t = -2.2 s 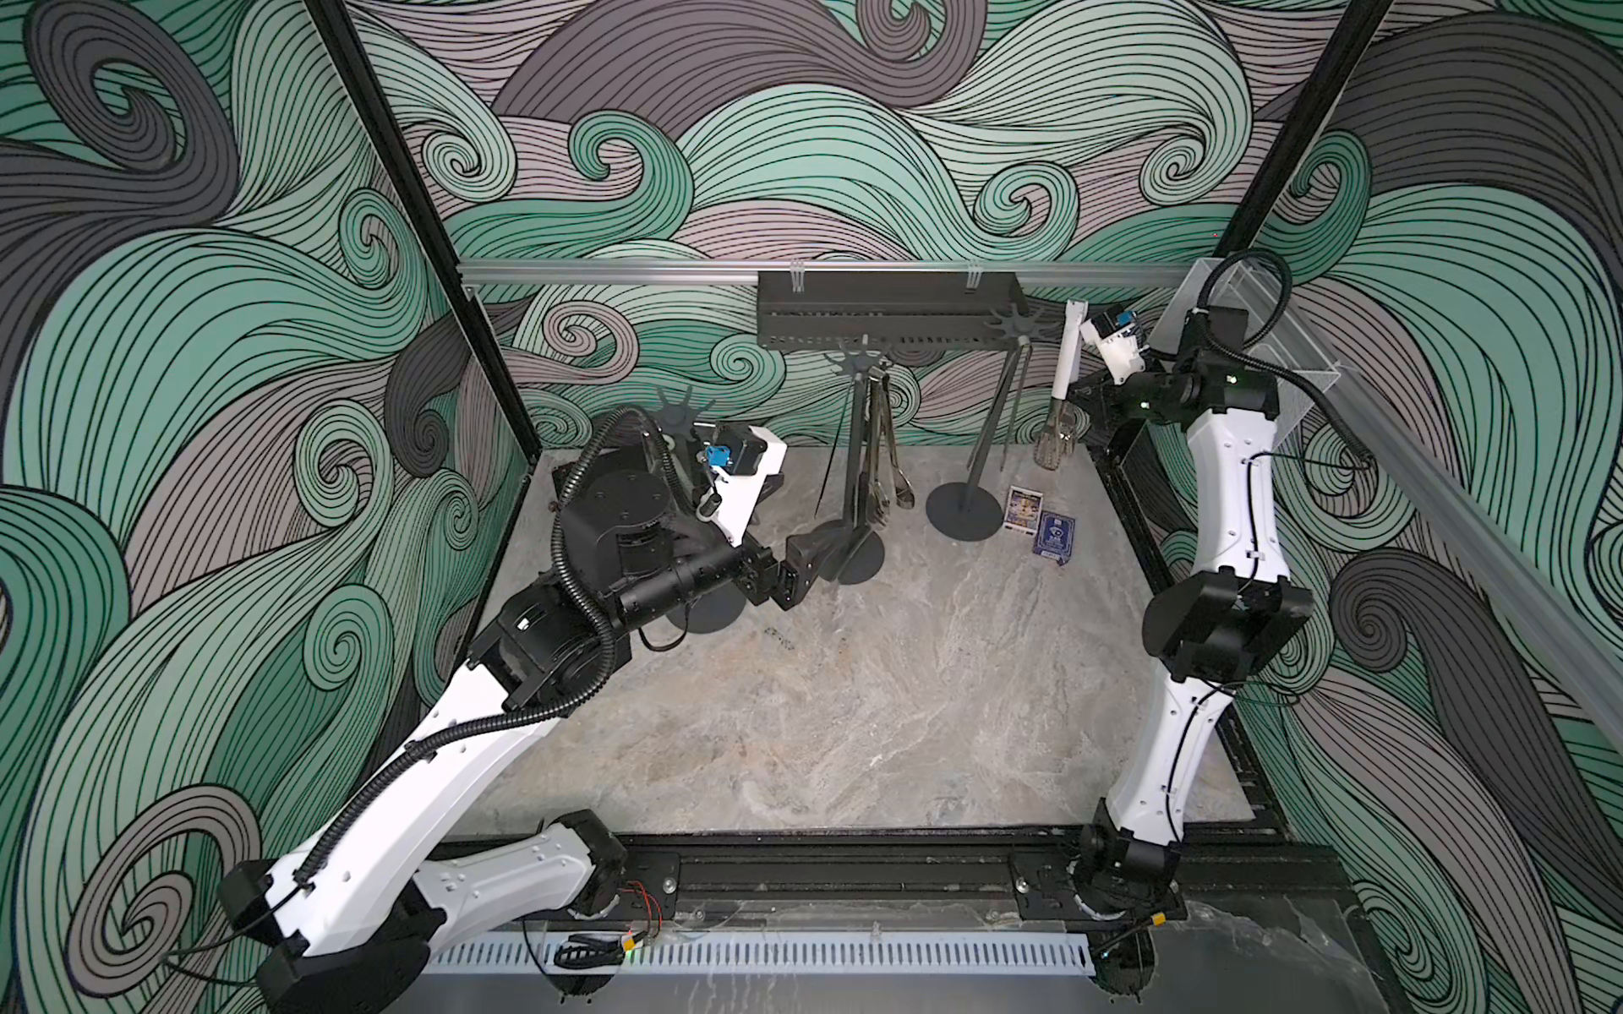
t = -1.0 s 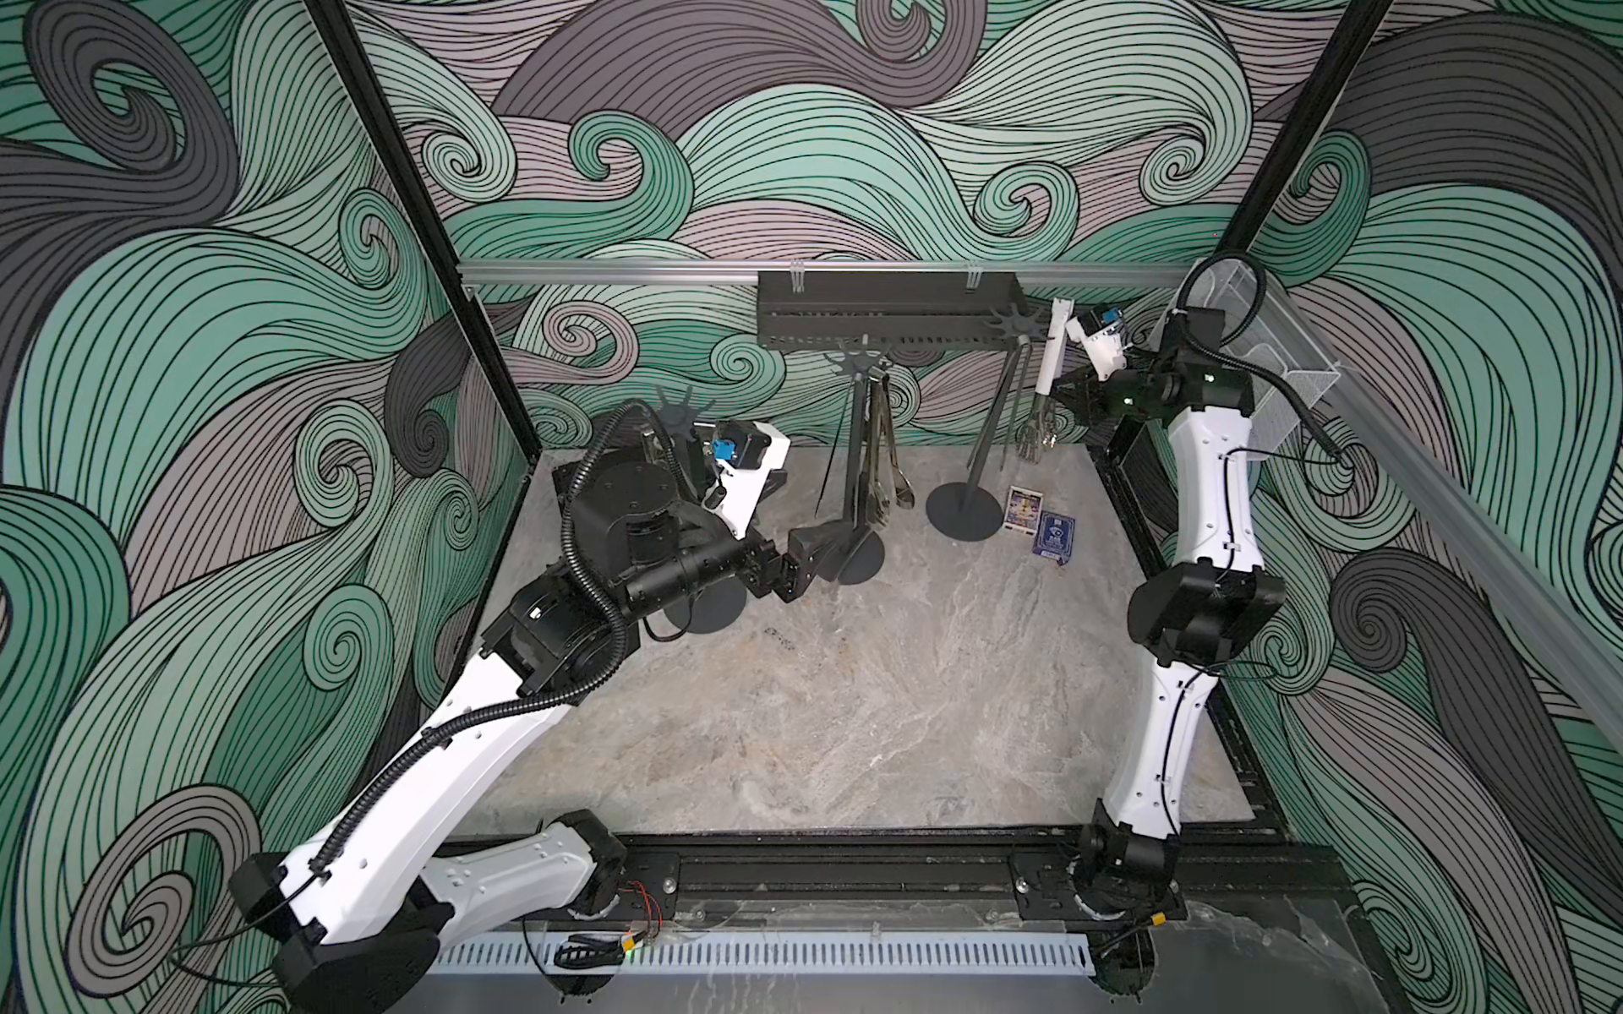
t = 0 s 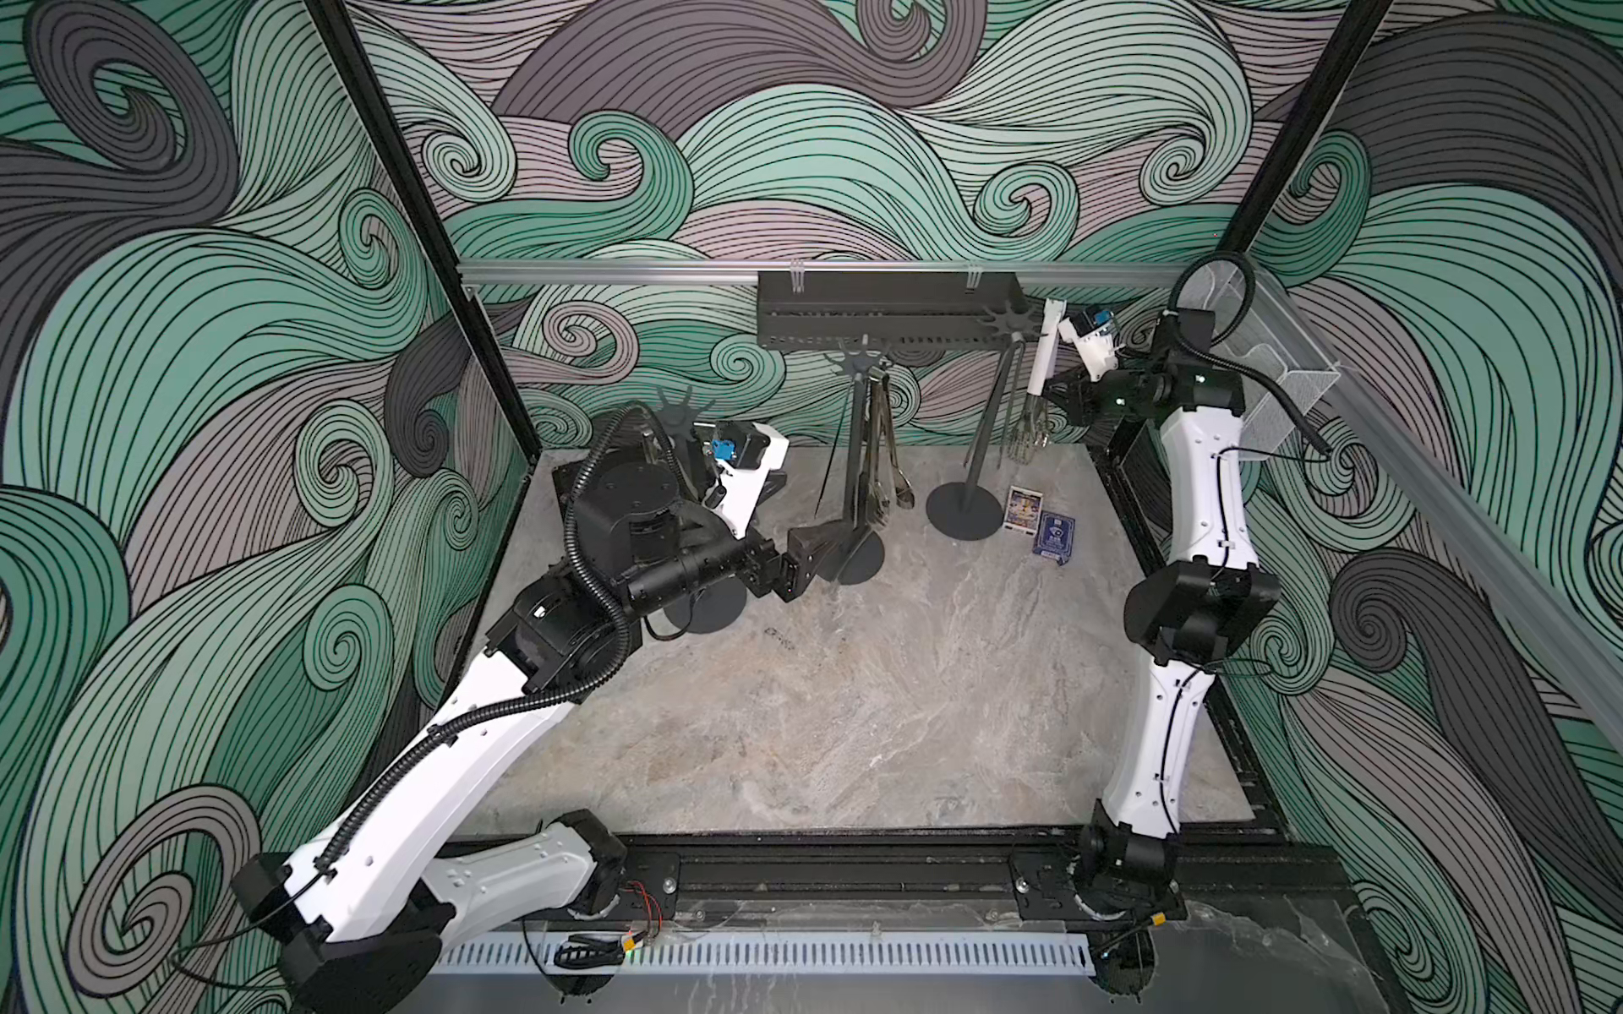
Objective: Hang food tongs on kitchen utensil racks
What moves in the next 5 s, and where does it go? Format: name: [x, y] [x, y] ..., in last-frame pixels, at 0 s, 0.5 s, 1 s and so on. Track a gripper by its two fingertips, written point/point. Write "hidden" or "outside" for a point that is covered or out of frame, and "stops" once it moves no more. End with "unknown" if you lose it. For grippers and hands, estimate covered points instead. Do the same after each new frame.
robot's left gripper: [787, 479]/[844, 528] [789, 480]/[845, 528] [791, 479]/[846, 527] [791, 479]/[846, 527] [791, 479]/[846, 527] [792, 479]/[847, 527] [793, 479]/[848, 527] [789, 492]/[841, 535] [762, 580]/[808, 609] [760, 642]/[800, 664] [760, 641]/[800, 664]
robot's right gripper: [1039, 388]/[1041, 387] [1039, 392]/[1041, 391] [1044, 399]/[1046, 398] [1044, 400]/[1046, 398] [1045, 398]/[1047, 397] [1037, 420]/[1043, 416] [1035, 422]/[1046, 416] [1054, 428]/[1071, 420] [1069, 471]/[1091, 466] [974, 538]/[992, 537] [909, 558]/[925, 566]

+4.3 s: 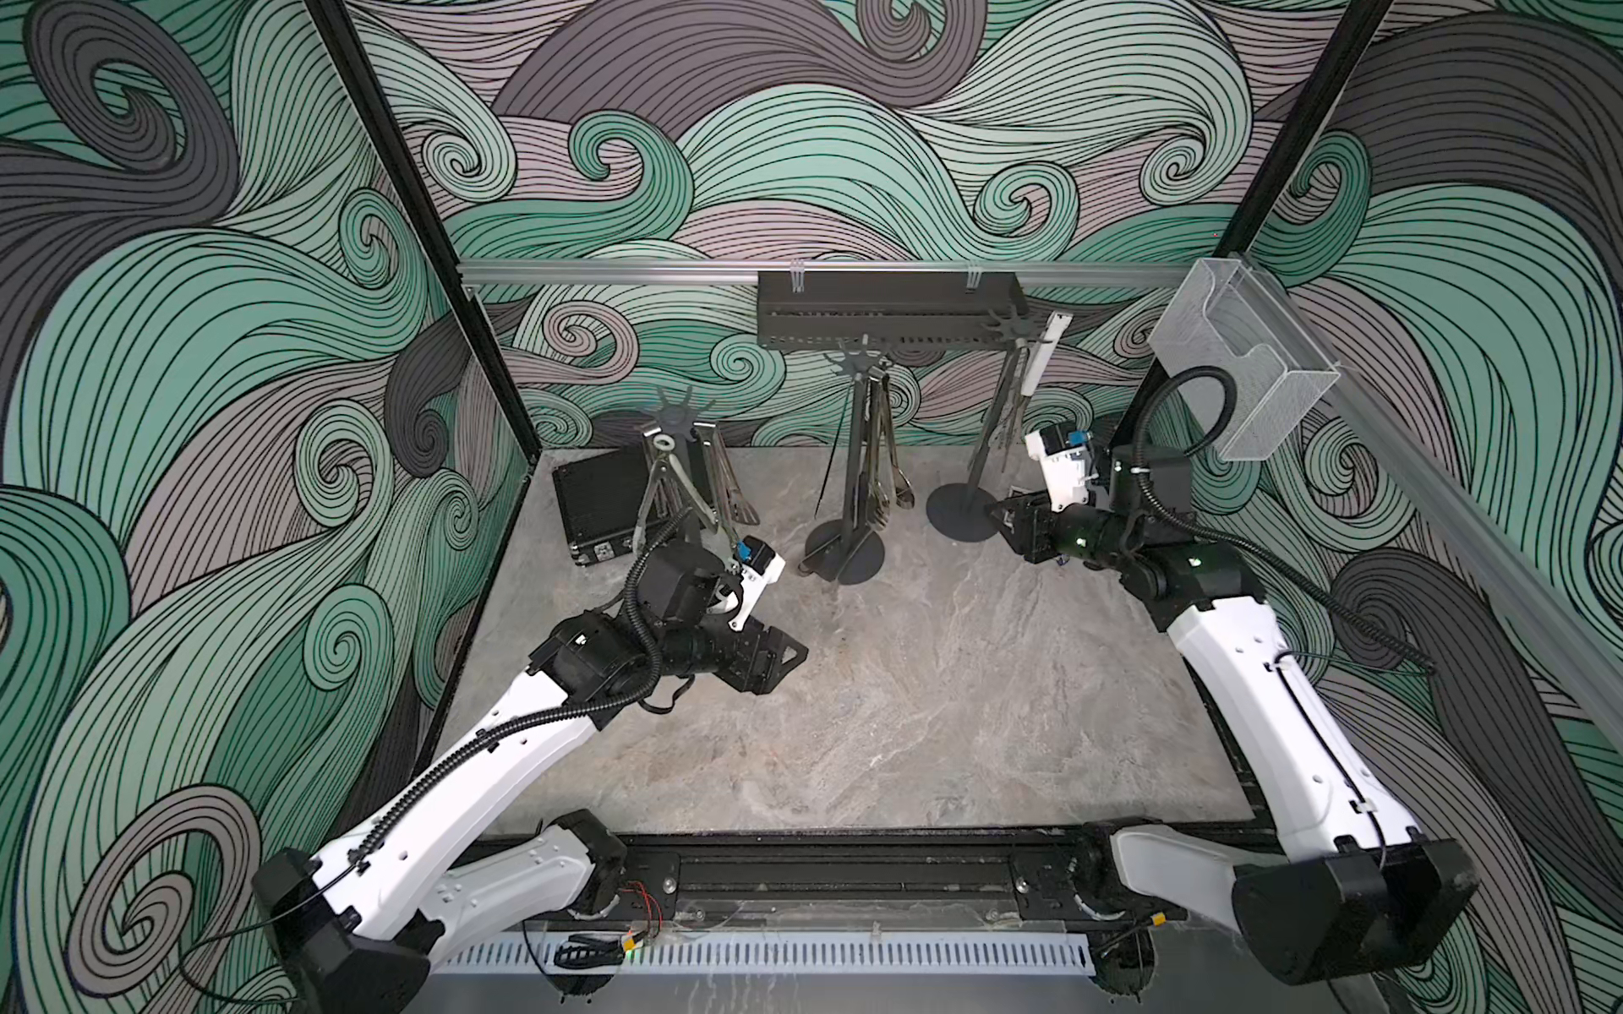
metal tongs: [847, 542] [847, 542] [847, 542] [847, 542] [847, 542] [847, 542] [847, 542] [847, 542] [870, 535] [895, 520] [910, 511]
robot's right gripper: [987, 509]/[1007, 504] [936, 554]/[949, 558] [875, 551]/[891, 564] [866, 538]/[875, 556] [862, 531]/[868, 549] [858, 528]/[862, 544] [859, 530]/[861, 539] [863, 527]/[864, 535] [876, 514]/[877, 522] [900, 504]/[902, 512] [917, 498]/[919, 506]

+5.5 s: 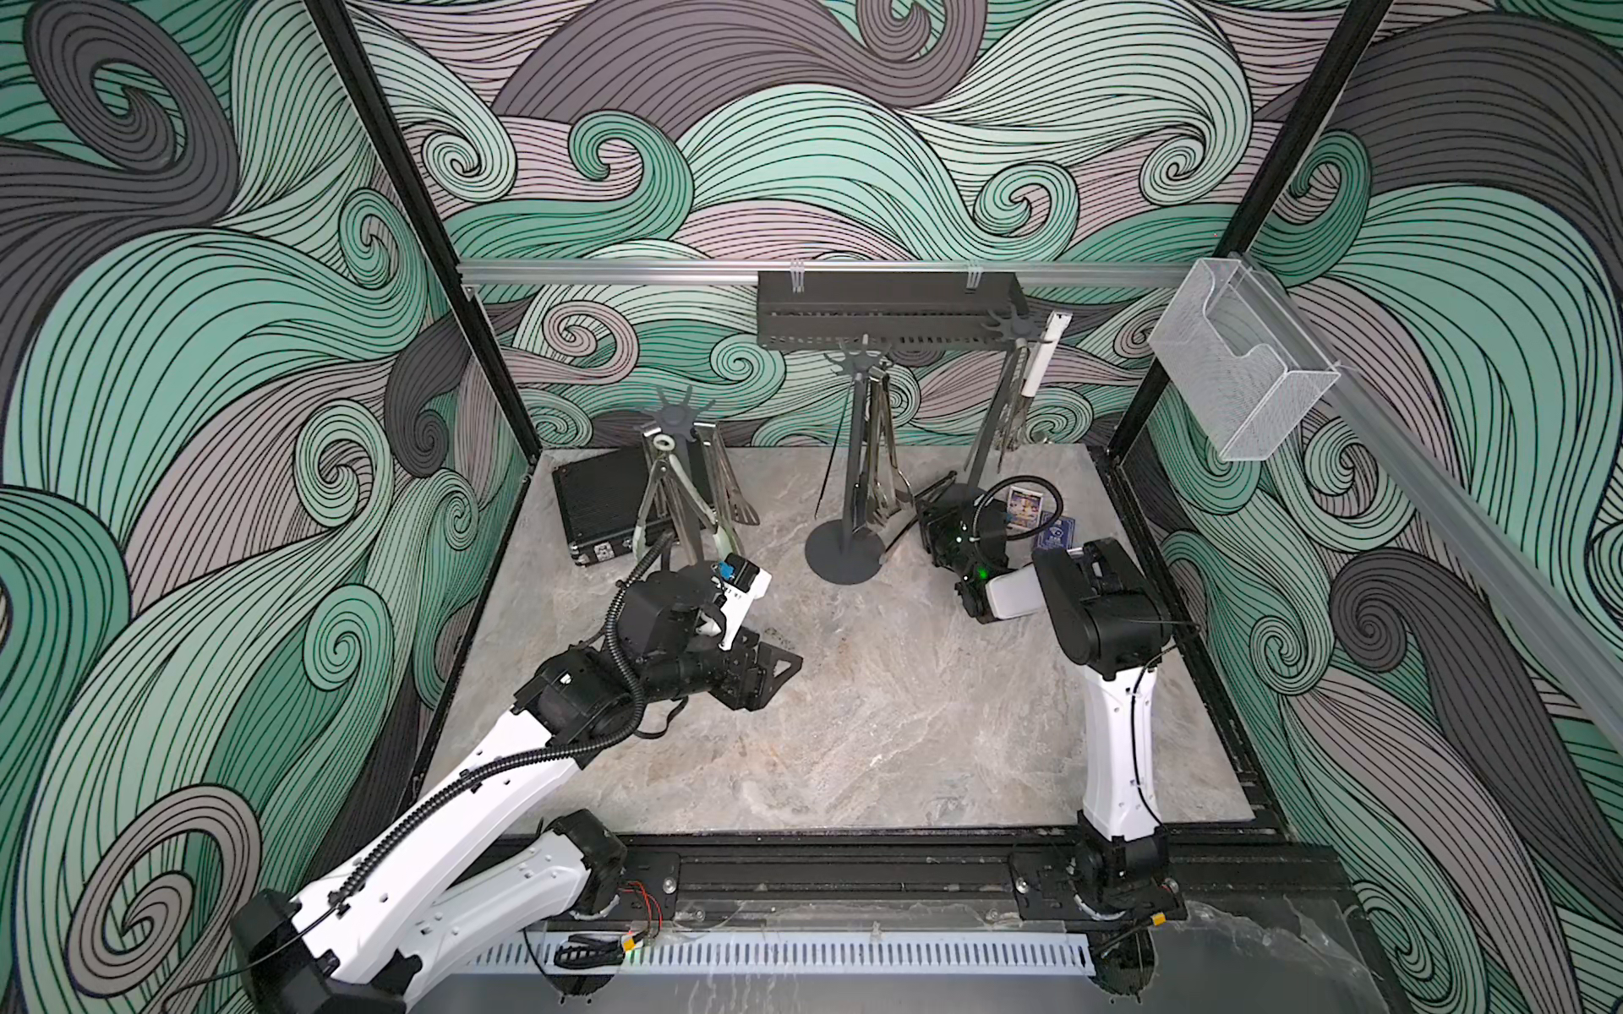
metal tongs: [918, 510] [904, 534] [923, 562] [955, 559] [959, 504] [965, 455] [975, 428] [981, 416] stops
robot's right gripper: [919, 502]/[921, 510] [912, 524]/[914, 532] [920, 563]/[925, 568] [960, 549]/[968, 551] [962, 479]/[972, 479] [968, 438]/[979, 439] [973, 415]/[984, 416] [982, 401]/[994, 403] stops

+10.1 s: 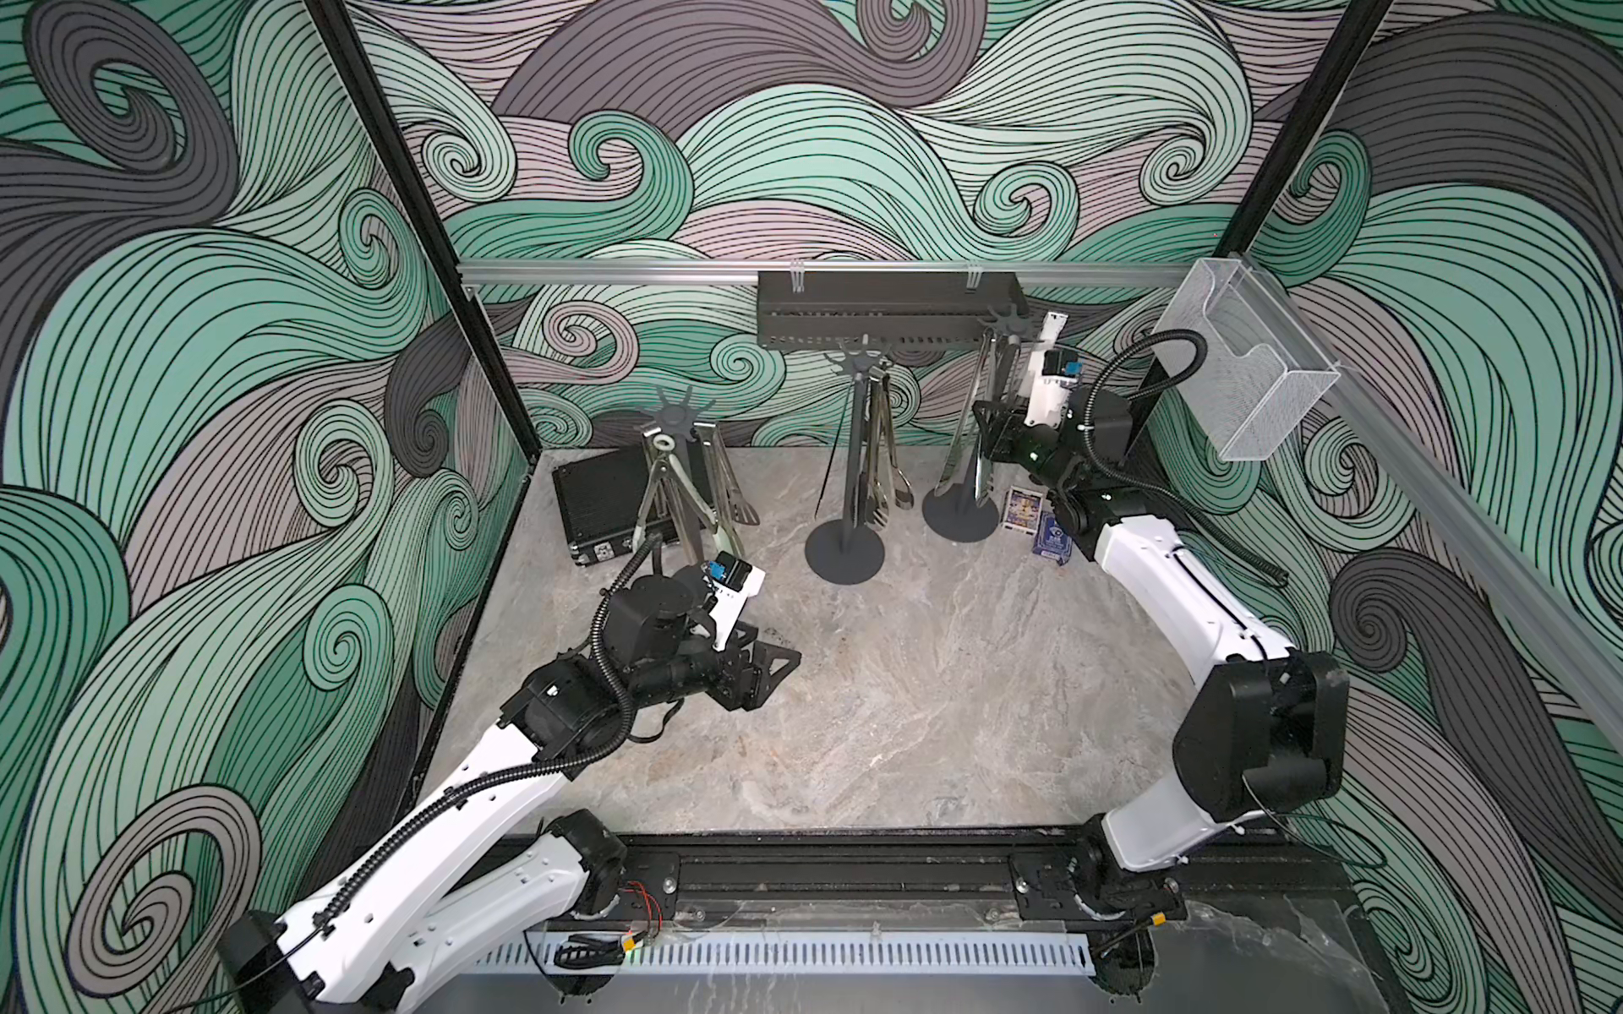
robot's left gripper: [758, 633]/[798, 658] [758, 633]/[798, 658] [758, 633]/[798, 658] [758, 633]/[798, 658] [664, 586]/[737, 599] [523, 640]/[596, 613] [522, 646]/[587, 617] [580, 604]/[641, 592] stops
robot's right gripper: [980, 404]/[990, 406] [980, 409]/[995, 411] [977, 413]/[996, 416] [974, 414]/[998, 418] [1059, 480]/[1123, 491] [1067, 607]/[1137, 627] [1053, 600]/[1119, 618] [1007, 593]/[1067, 594] [1004, 575]/[1063, 574] stops

